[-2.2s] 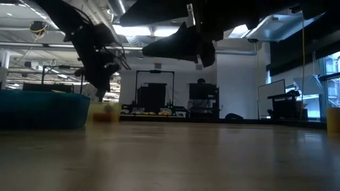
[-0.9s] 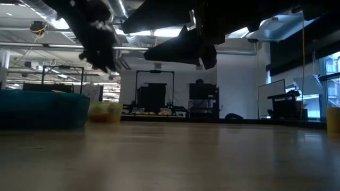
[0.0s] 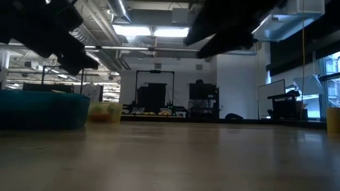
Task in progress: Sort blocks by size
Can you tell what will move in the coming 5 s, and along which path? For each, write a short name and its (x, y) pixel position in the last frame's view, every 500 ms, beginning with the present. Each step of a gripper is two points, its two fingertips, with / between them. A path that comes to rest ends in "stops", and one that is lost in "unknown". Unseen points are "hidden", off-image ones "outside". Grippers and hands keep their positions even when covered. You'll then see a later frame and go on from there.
yellow cylinder block: (335, 121) (335, 121) (335, 121) (335, 121) (335, 121) (335, 121) (335, 121) (333, 119) (277, 99) (214, 66) (182, 41)
robot's left gripper: (97, 63)/(84, 48) (95, 77)/(82, 64) (96, 81)/(83, 70) (95, 82)/(83, 71) (95, 82)/(83, 72) (96, 82)/(83, 72) (96, 82)/(83, 72) (96, 82)/(82, 72) (96, 82)/(83, 72) (98, 75)/(86, 62) (112, 26)/(93, 2)
robot's right gripper: (180, 47)/(194, 59) (253, 74)/(262, 73) (291, 92)/(298, 86) (316, 106)/(315, 97) (329, 112)/(320, 103) outside outside outside (285, 102)/(286, 98) (213, 76)/(217, 76) (170, 39)/(176, 47)

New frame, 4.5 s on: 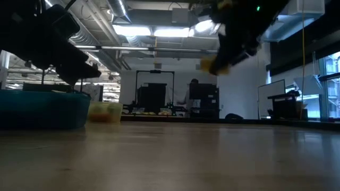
yellow cylinder block: (214, 66) (182, 41) (154, 20) (146, 11) (142, 6) (134, 17) (115, 46) (97, 79) hidden hidden hidden
robot's left gripper: (98, 75)/(86, 62) (112, 26)/(93, 2) outside (139, 11)/outside outside outside (117, 36)/(118, 35) (103, 73)/(105, 75) (89, 101)/(92, 103) (83, 103)/(90, 106) (103, 61)/(109, 60)
robot's right gripper: (213, 76)/(217, 76) (170, 39)/(176, 47) (135, 13)/(143, 24) (135, 3)/(143, 15) outside/(126, 6) outside/(130, 11) (120, 4)/(146, 30) (121, 16)/(146, 40) (118, 13)/(143, 39) (119, 17)/(144, 41) (119, 17)/(144, 41)

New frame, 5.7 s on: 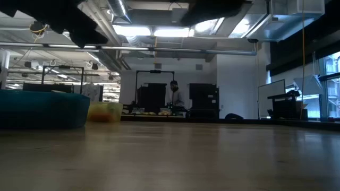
tan wooden block: hidden hidden hidden hidden hidden hidden hidden (221, 69) (136, 29) (120, 18) (111, 13)
robot's left gripper: (107, 42)/(98, 30) (93, 53)/(74, 39) (84, 52)/(60, 33) (80, 57)/(54, 41) (78, 58)/(51, 41) (79, 57)/(51, 41) (79, 56)/(51, 40) (91, 46)/(67, 28) (110, 32)/(88, 29) (131, 20)/(116, 22) (128, 13)/(120, 14)
robot's right gripper: (162, 5)/(177, 27) (295, 44)/(306, 51) outside outside outside outside outside (218, 50)/(220, 56) (128, 11)/(131, 20) outside/(119, 4) outside/(121, 4)

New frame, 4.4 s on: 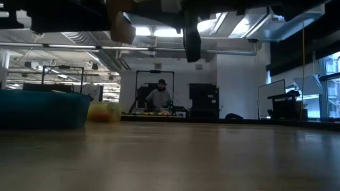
tan wooden block: (120, 19) (118, 15) (76, 28) (34, 62) hidden hidden hidden hidden hidden hidden hidden
robot's left gripper: (128, 23)/(111, 26) (130, 15)/(122, 17) (91, 17)/(81, 14) (36, 71)/(30, 71) outside (28, 71)/(11, 68) (75, 18)/outside (66, 75)/(38, 64) (66, 76)/(37, 65) (68, 75)/(40, 64) (70, 74)/(43, 65)
robot's right gripper: (117, 0)/(120, 9) outside/(120, 1) outside/(122, 21) outside/(129, 39) outside/(129, 39) outside/(129, 39) (130, 3)/(149, 46) (273, 33)/(273, 49) outside outside outside

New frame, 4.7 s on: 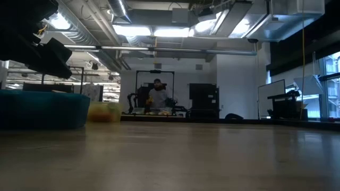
red arch block: hidden hidden hidden (322, 83) (238, 60) (154, 38) (120, 29) (111, 38) (75, 47) (39, 60) (31, 87)
robot's left gripper: (69, 75)/(42, 64) (70, 74)/(43, 65) (70, 74)/(44, 65) (74, 62)/(48, 47) (96, 57)/(78, 39) (127, 46)/(104, 18) (137, 45)/(126, 32) (131, 50)/(122, 42) (82, 58)/(72, 53) (34, 79)/(30, 78) (20, 98)/(14, 99)
robot's right gripper: outside outside outside (318, 81)/(317, 83) (204, 45)/(212, 53) (121, 7)/(133, 23) outside/(125, 17) outside/(126, 21) outside outside/(134, 26) outside/(133, 26)

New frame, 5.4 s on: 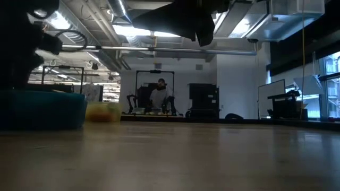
robot's left gripper: (21, 96)/(8, 97) (75, 54)/(59, 42) (74, 47)/(43, 27) (70, 95)/(38, 86) (70, 95)/(38, 86) (70, 94)/(38, 86) (70, 94)/(38, 86) (70, 94)/(38, 85) (70, 94)/(38, 85) (72, 92)/(40, 83) (71, 93)/(40, 84)
robot's right gripper: outside/(133, 25) outside/(134, 26) (212, 9)/(219, 57) outside outside outside outside outside outside outside outside

